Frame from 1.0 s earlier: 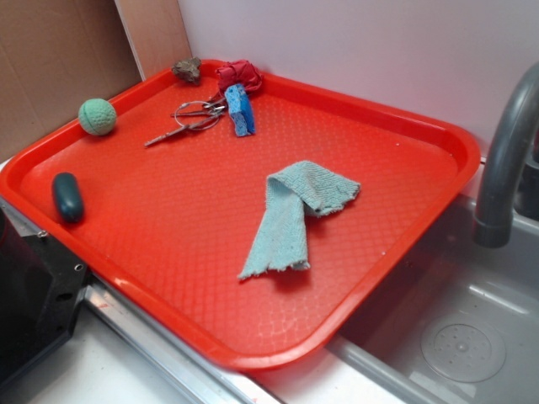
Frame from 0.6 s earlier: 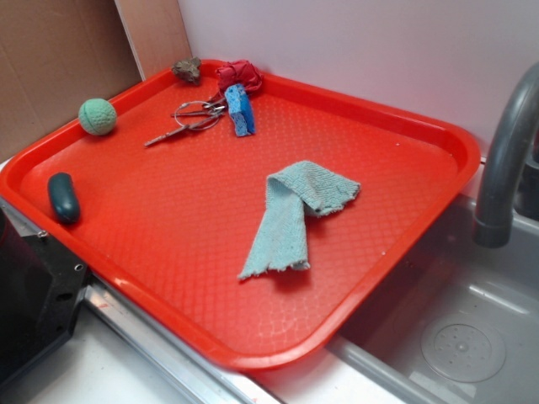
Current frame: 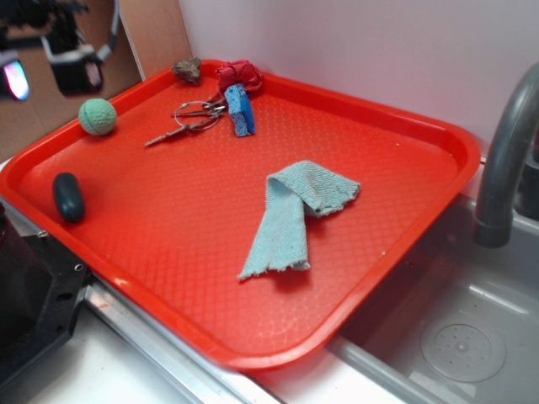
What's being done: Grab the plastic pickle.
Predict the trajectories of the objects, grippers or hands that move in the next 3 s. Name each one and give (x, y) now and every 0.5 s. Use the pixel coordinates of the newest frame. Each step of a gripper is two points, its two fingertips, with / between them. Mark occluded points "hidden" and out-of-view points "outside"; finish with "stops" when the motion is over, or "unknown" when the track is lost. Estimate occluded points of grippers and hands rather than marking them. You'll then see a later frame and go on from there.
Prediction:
dark green plastic pickle: (69, 198) (64, 200) (61, 203) (62, 203) (67, 201) (77, 192) (87, 183)
robot's right gripper: (26, 105)/(87, 99) (68, 184)/(131, 177) (59, 191)/(122, 184) (19, 136)/(85, 131) (28, 181)/(94, 176) (68, 202)/(127, 205) (92, 199)/(129, 209)

